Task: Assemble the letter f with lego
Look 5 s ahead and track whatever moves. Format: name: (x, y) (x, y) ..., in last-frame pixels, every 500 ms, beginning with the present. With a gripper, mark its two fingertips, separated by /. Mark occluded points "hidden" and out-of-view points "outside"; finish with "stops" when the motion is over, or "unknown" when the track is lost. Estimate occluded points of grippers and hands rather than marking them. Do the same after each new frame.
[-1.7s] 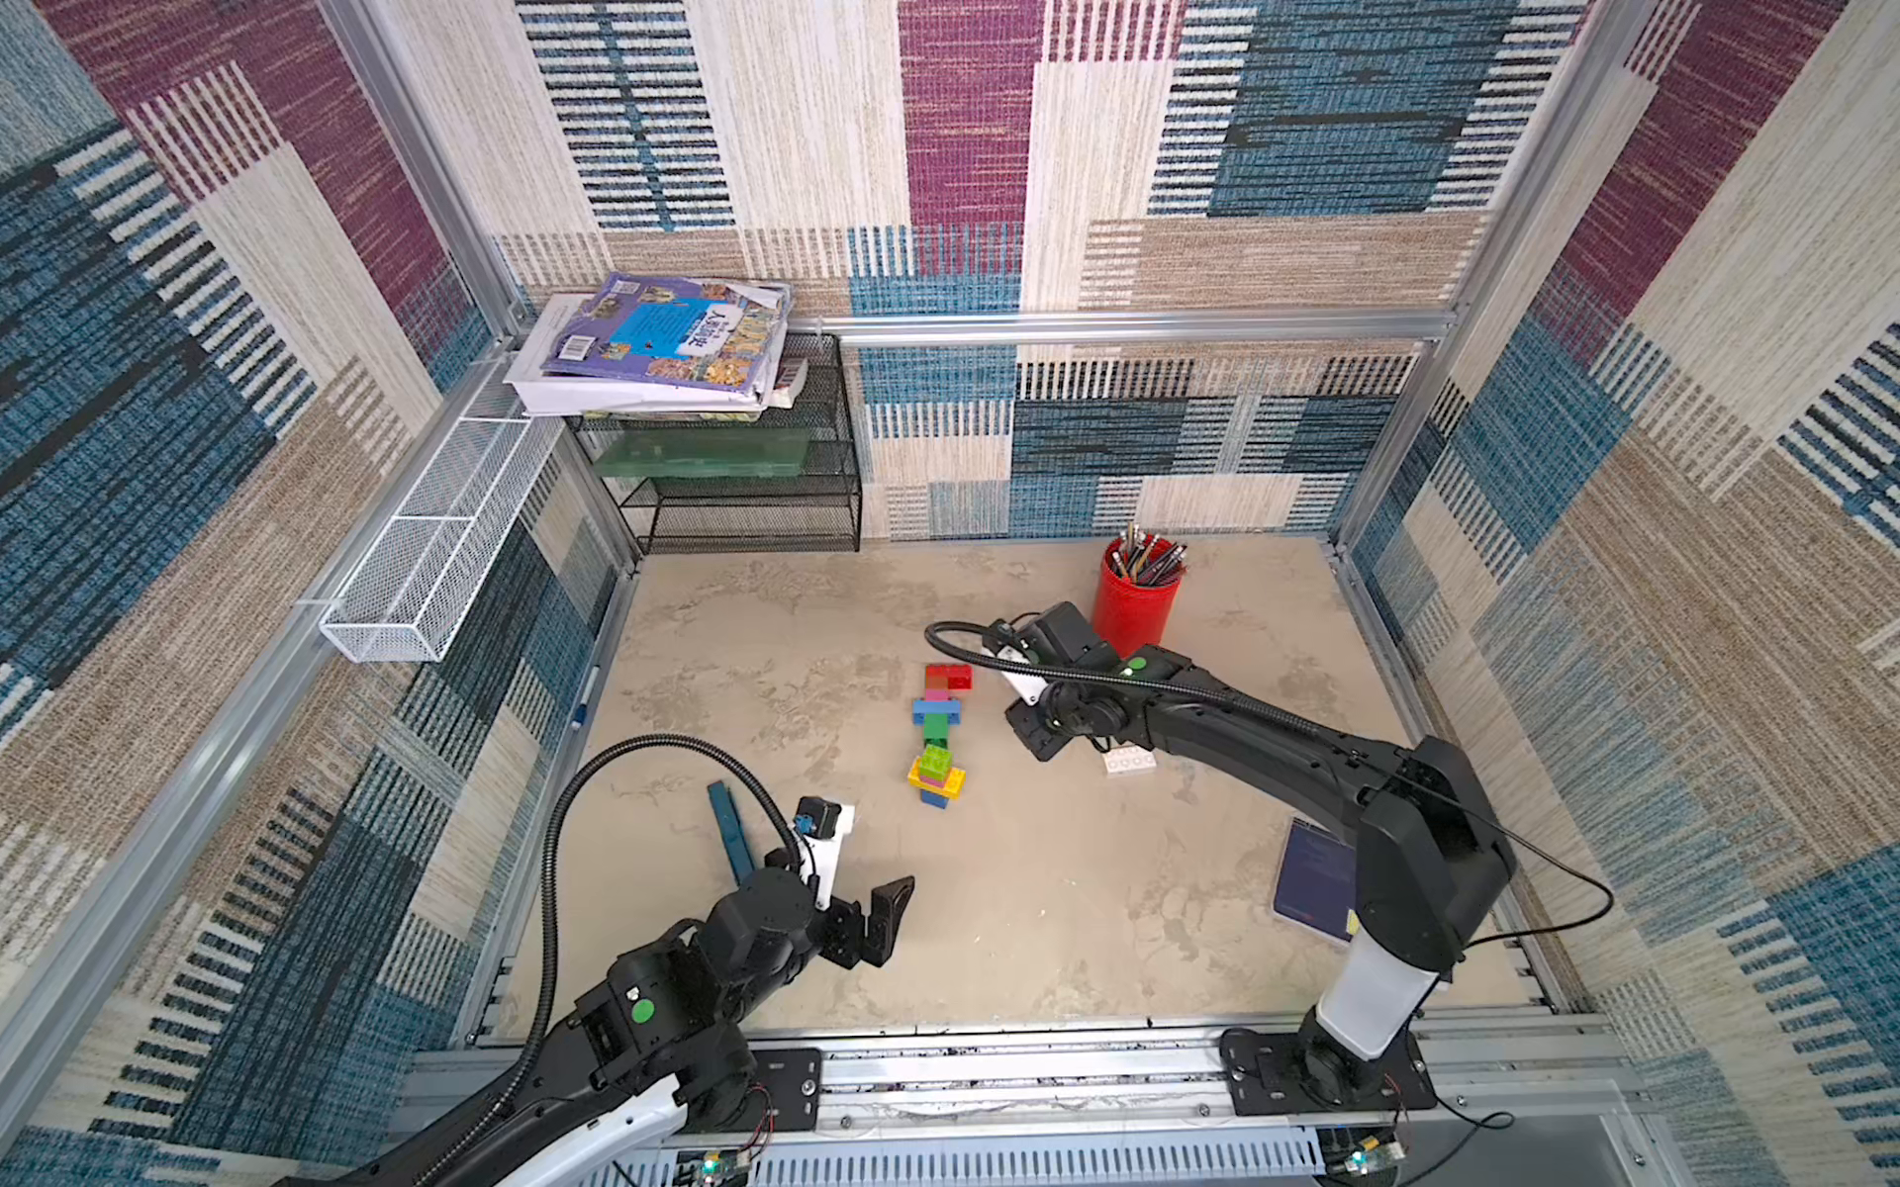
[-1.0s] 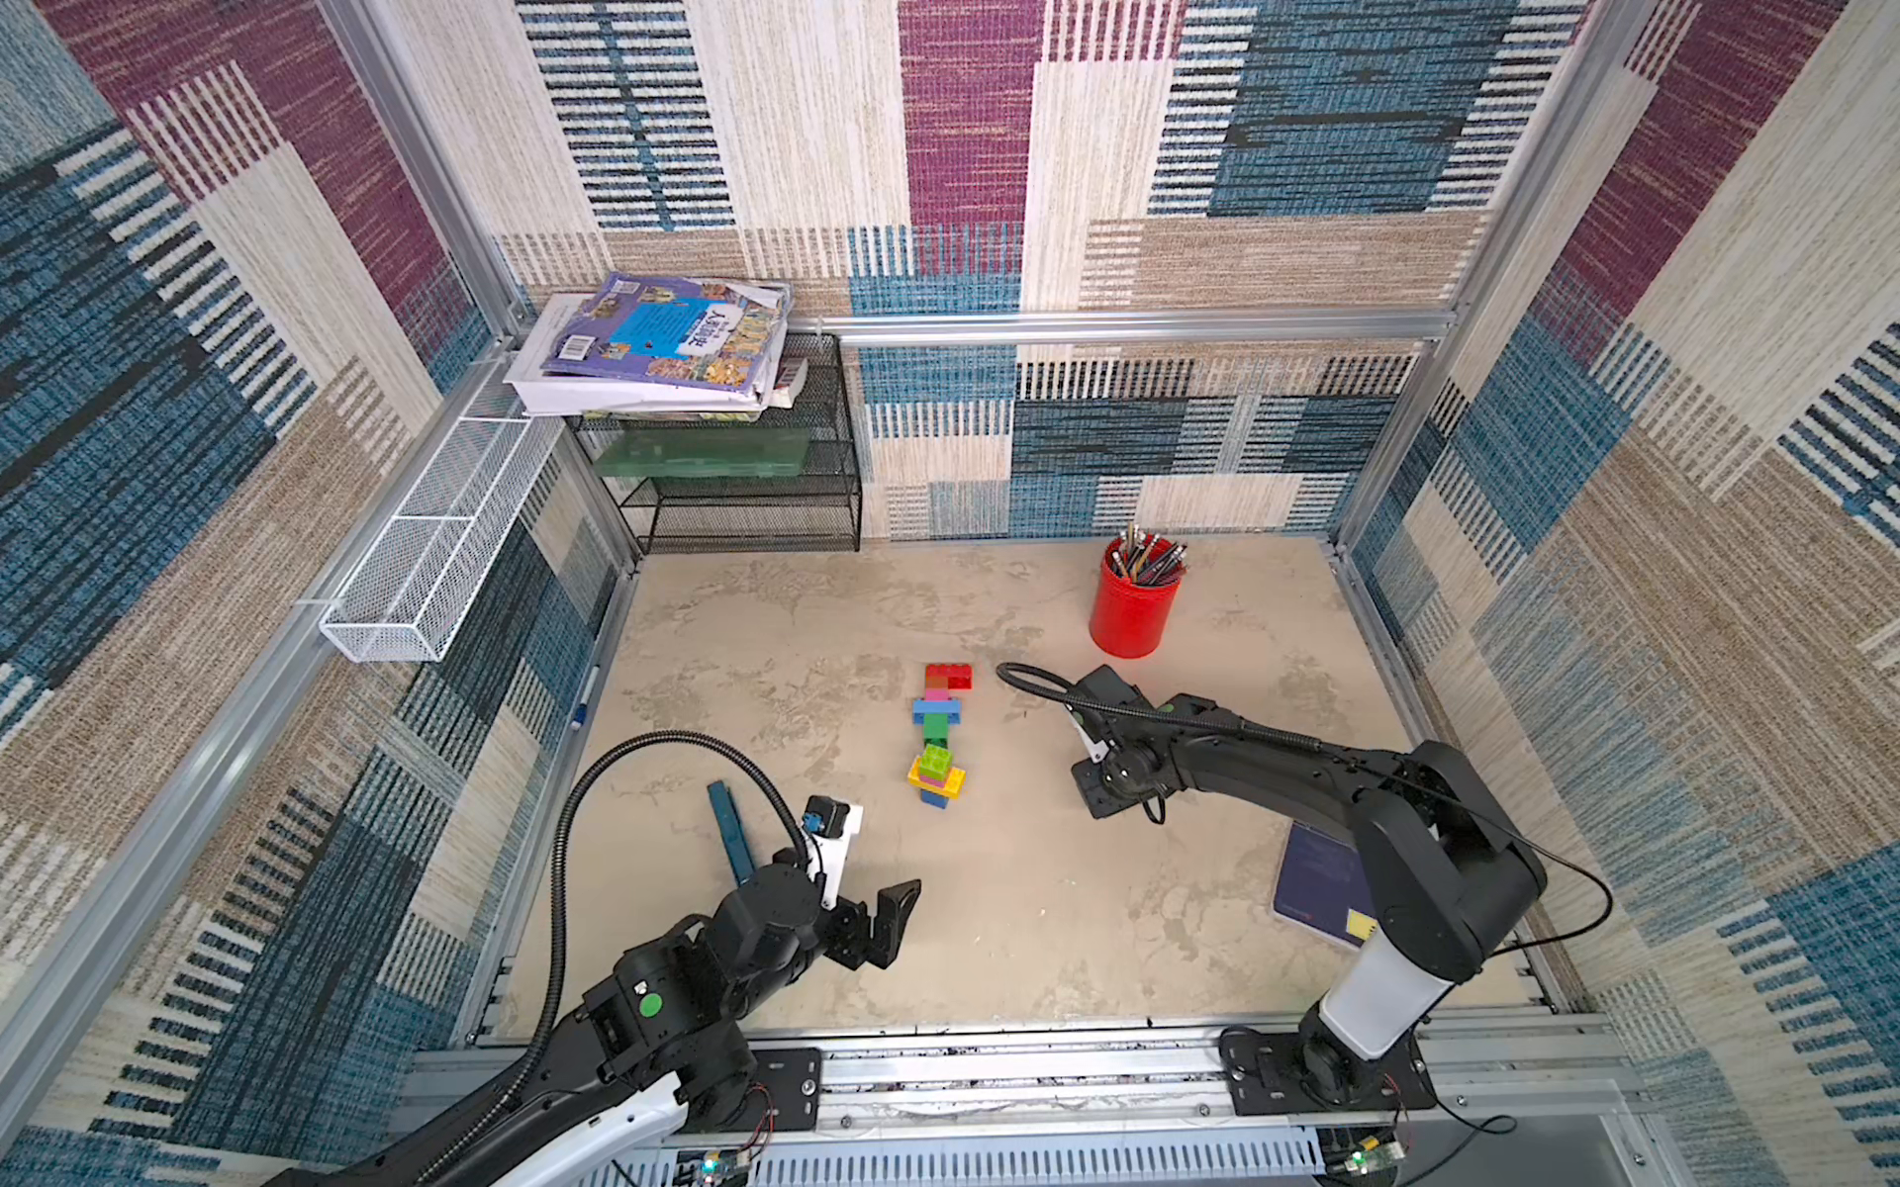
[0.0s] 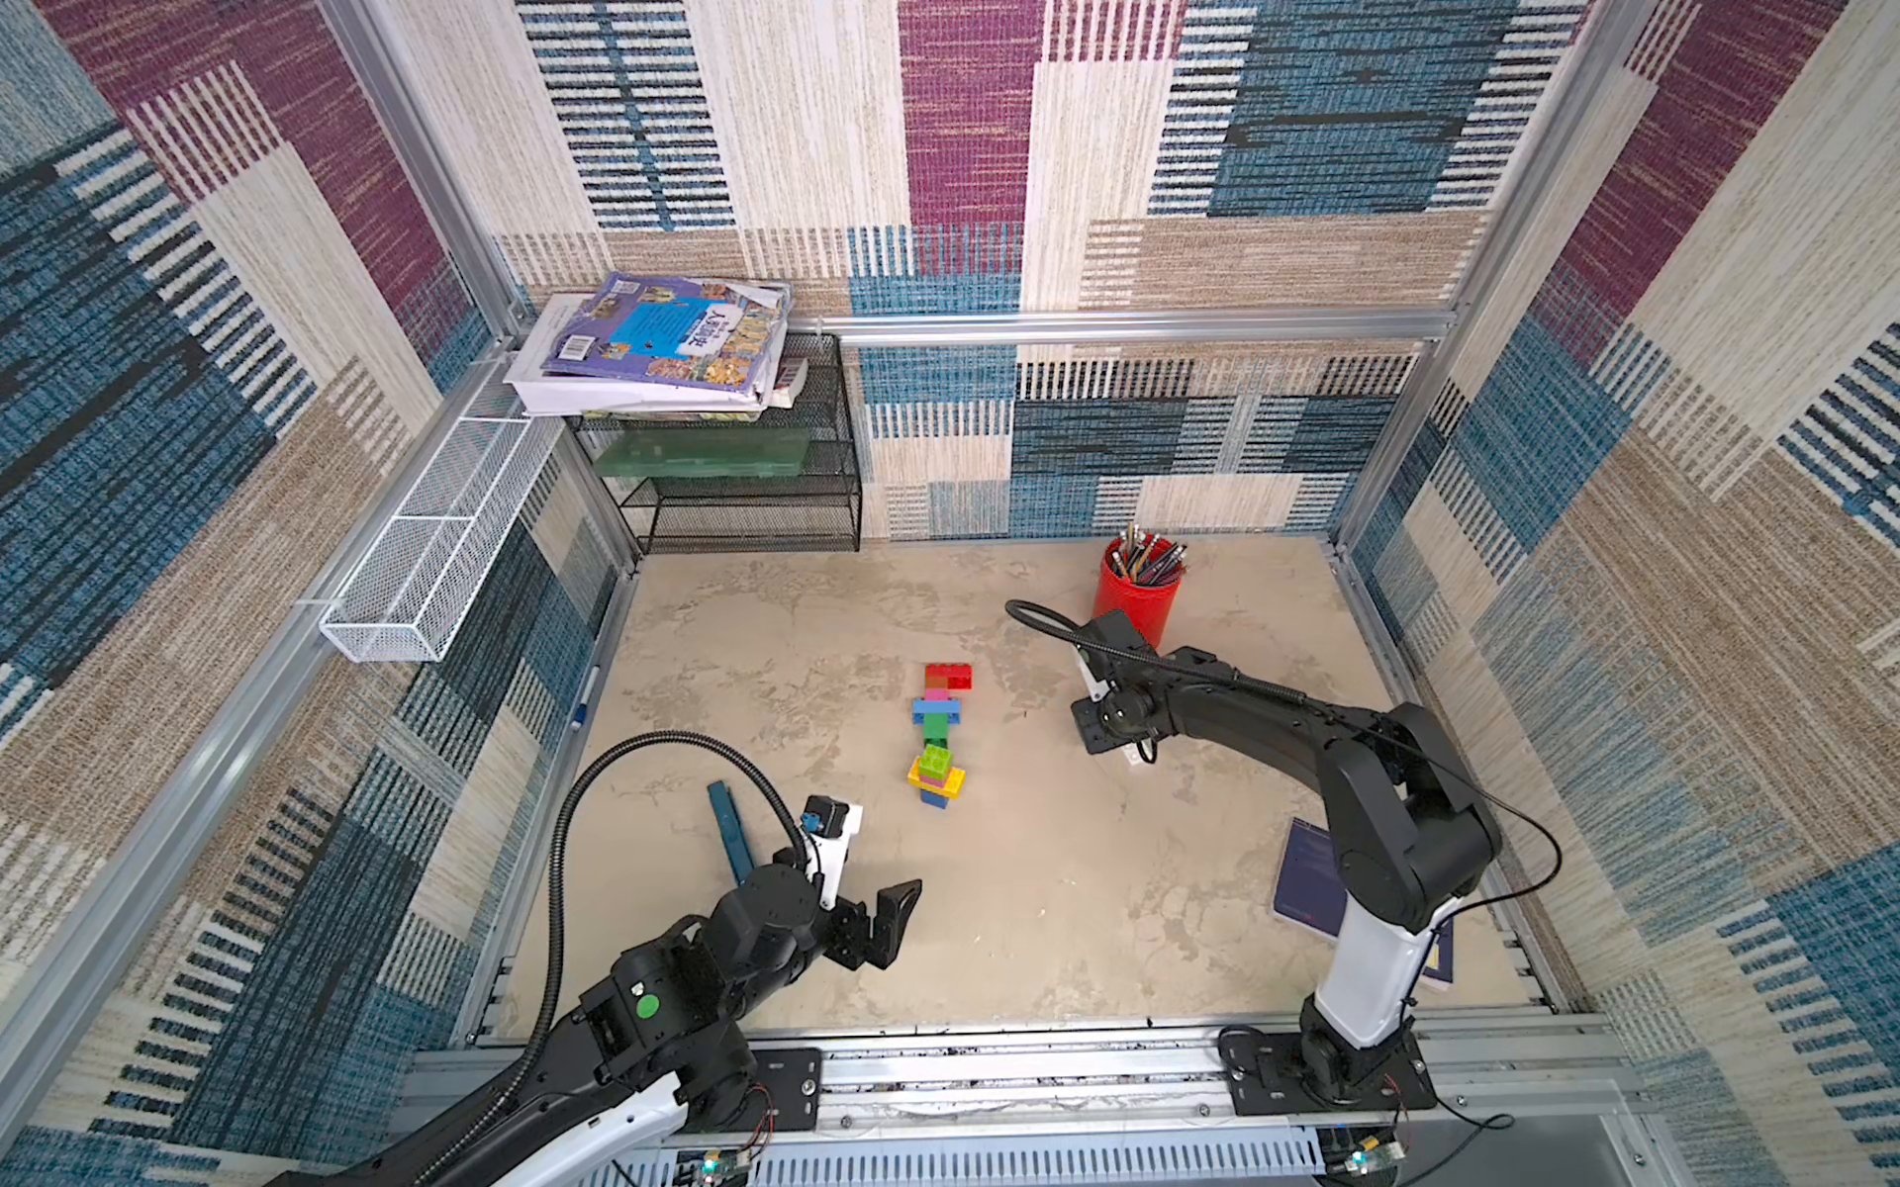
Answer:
robot's left gripper: (847, 854)/(920, 887) (848, 855)/(920, 888) (848, 856)/(920, 888) (850, 856)/(922, 888) (850, 855)/(922, 888) (834, 841)/(911, 869) (809, 828)/(891, 850) (803, 840)/(884, 860) stops
robot's right gripper: (1097, 728)/(1112, 723) (1111, 737)/(1139, 728) (1117, 739)/(1144, 730) (1114, 739)/(1138, 731) (1103, 733)/(1125, 726) (1038, 708)/(1058, 697) (982, 708)/(999, 690) (957, 737)/(969, 714) (938, 748)/(947, 724) (933, 759)/(941, 735) (931, 761)/(940, 737)

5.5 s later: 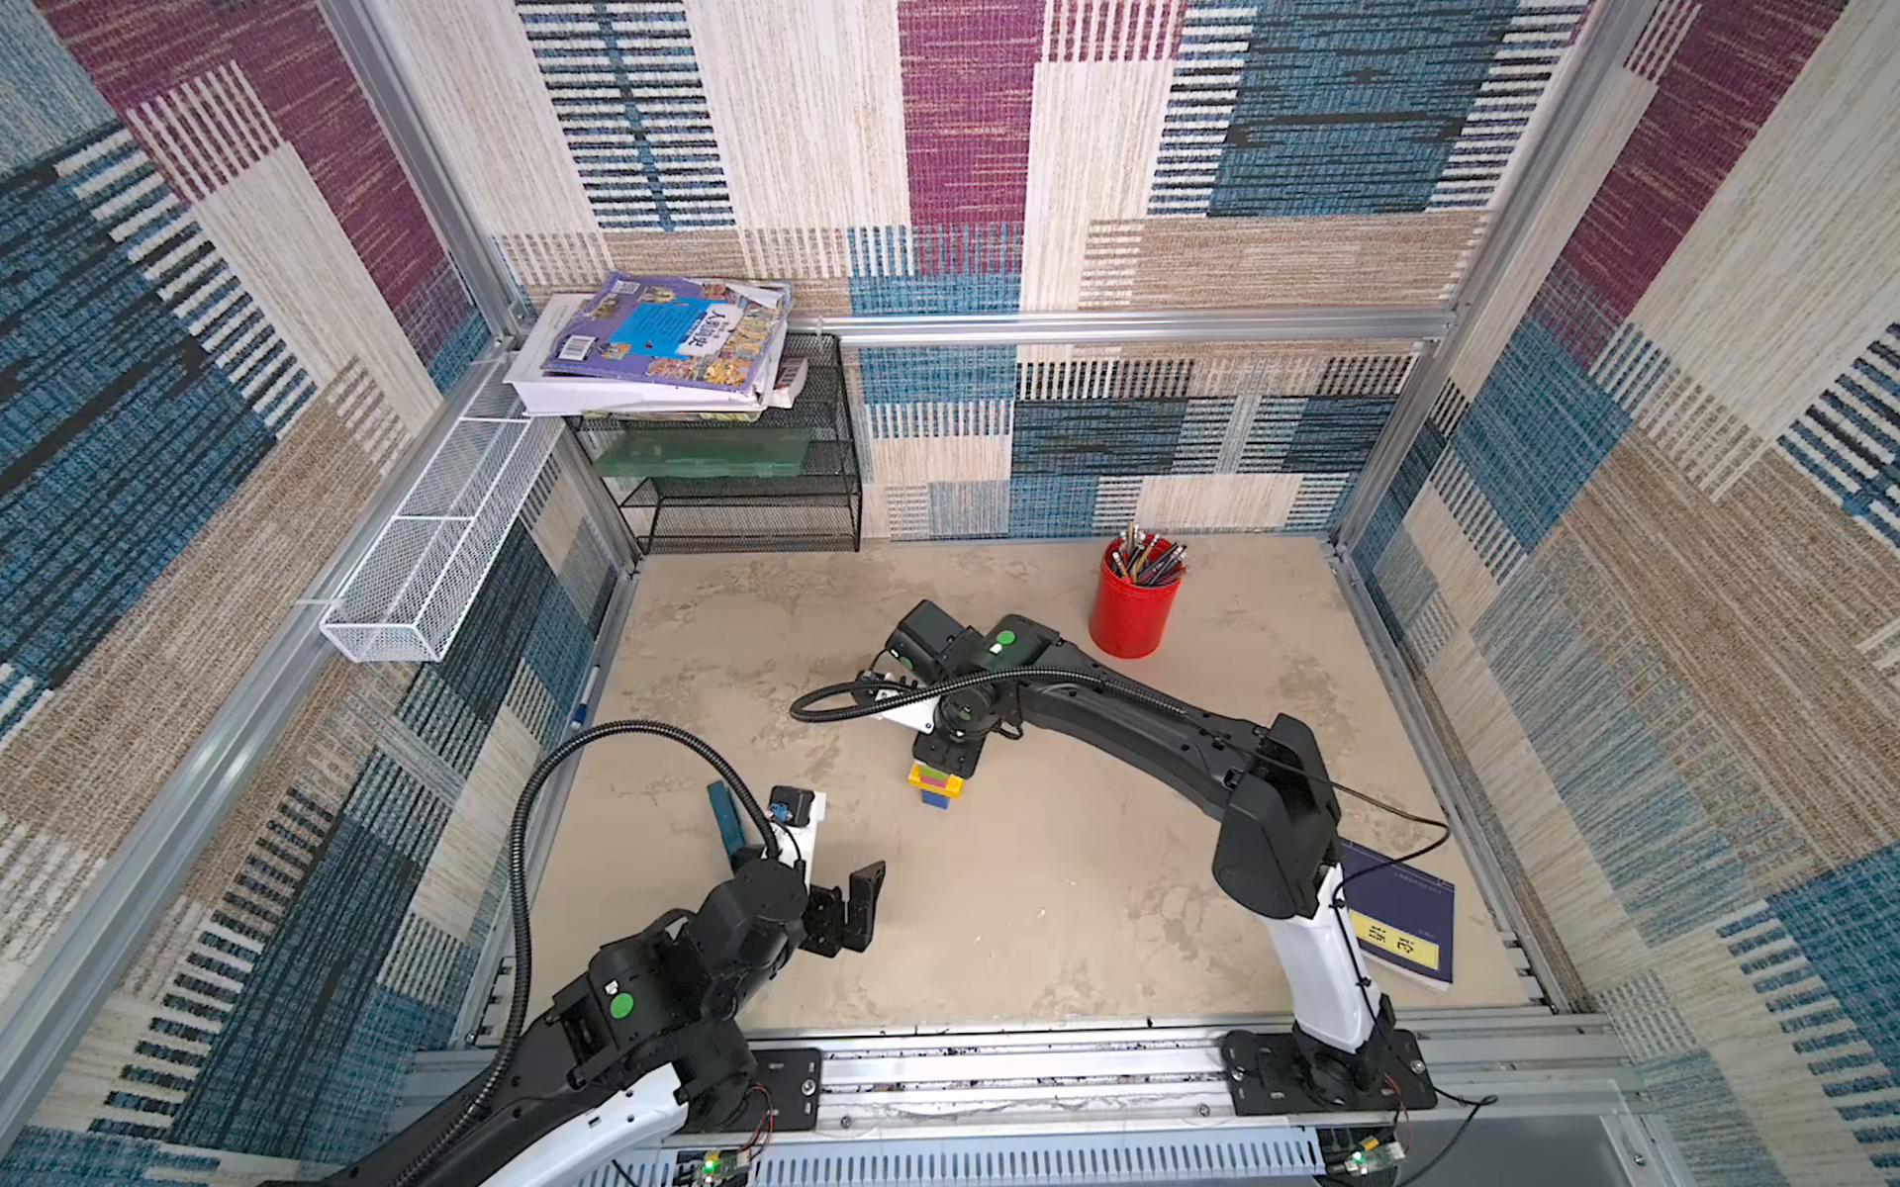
white lego brick: hidden hidden (950, 762) (946, 752) (941, 743) (939, 730) (946, 706) (978, 681) (1039, 682) (1087, 700) (1104, 708)
blue, yellow, pink and lime lego stack: (935, 777) (938, 779) (941, 780) (938, 770) (934, 761) (931, 748) (932, 725) (953, 702) (999, 700) (1041, 709) (1054, 716)
robot's right gripper: (934, 760)/(943, 736) (940, 763)/(949, 739) (944, 766)/(952, 743) (940, 773)/(948, 750) (923, 772)/(930, 749) (920, 765)/(928, 742) (928, 723)/(939, 702) (964, 672)/(979, 658) (1029, 672)/(1043, 665) (1083, 689)/(1095, 689) (1101, 700)/(1110, 703)

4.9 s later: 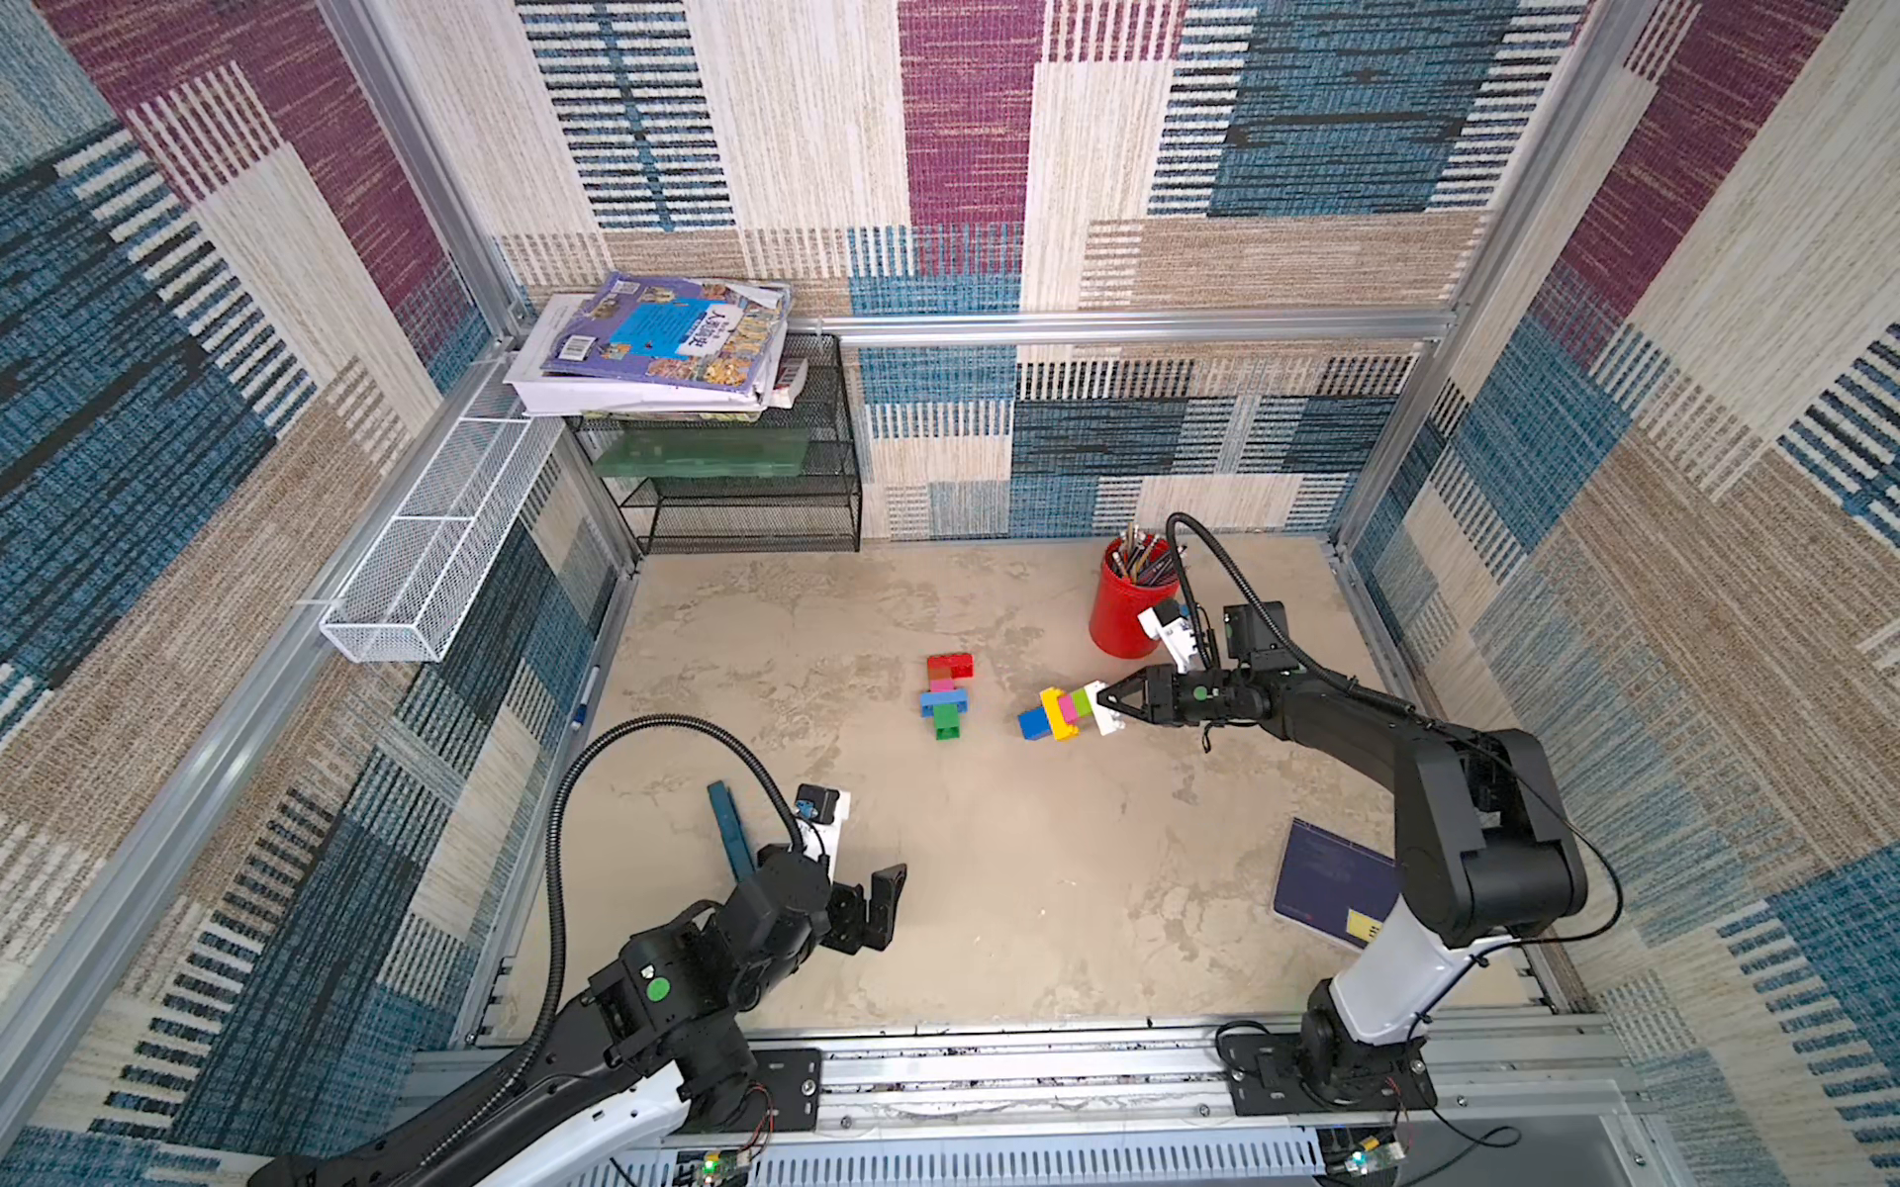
white lego brick: (1104, 706) (1101, 712) (1098, 718) (1096, 721) (1098, 726) (1084, 730) (1072, 733) (1072, 733) (1072, 732) (1069, 725) (1055, 714)
robot's right gripper: (1099, 698)/(1109, 700) (1099, 702)/(1108, 706) (1097, 708)/(1105, 712) (1095, 710)/(1103, 716) (1094, 715)/(1103, 722) (1074, 719)/(1087, 724) (1068, 717)/(1083, 722) (1066, 705)/(1084, 706) (1055, 753)/(1069, 752) (1055, 773)/(1067, 771) (1057, 743)/(1068, 742)

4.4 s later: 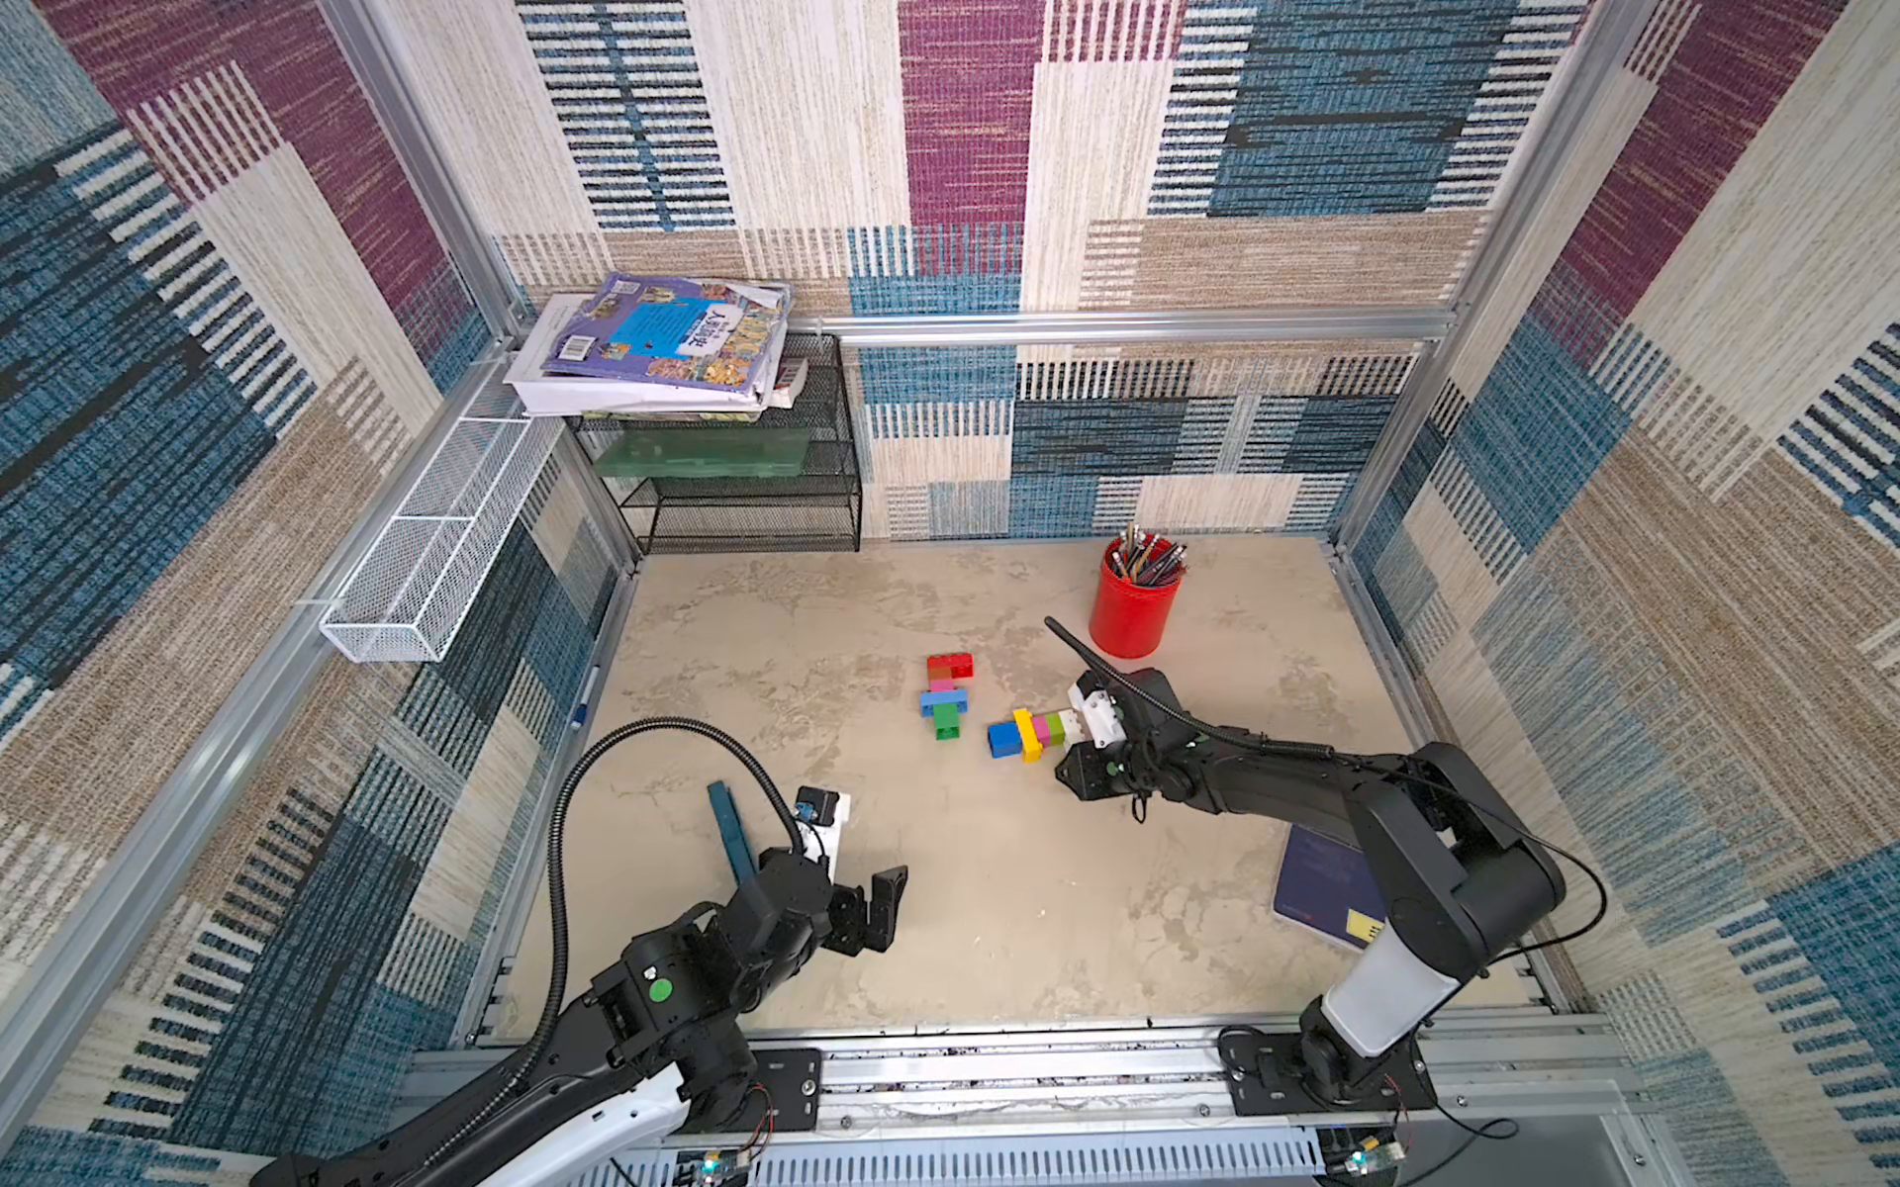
white lego brick: (1072, 727) (1058, 716) (1044, 705) stops
robot's left gripper: (828, 852)/(906, 873) (828, 851)/(906, 872) (828, 852)/(905, 872) (830, 778)/(916, 800) (806, 564)/(903, 582) (757, 499)/(857, 515) (708, 641)/(793, 648) (707, 707)/(786, 706) (719, 710)/(797, 712) stops
robot's right gripper: (1055, 774)/(1067, 772) (1058, 752)/(1069, 751) (1055, 721)/(1064, 720) (1082, 639)/(1102, 636) (1197, 539)/(1256, 540) (1341, 542)/(1429, 562) (1319, 606)/(1402, 626) (1298, 644)/(1377, 663) (1289, 659)/(1366, 678) (1268, 675)/(1343, 690) (1242, 673)/(1313, 684)

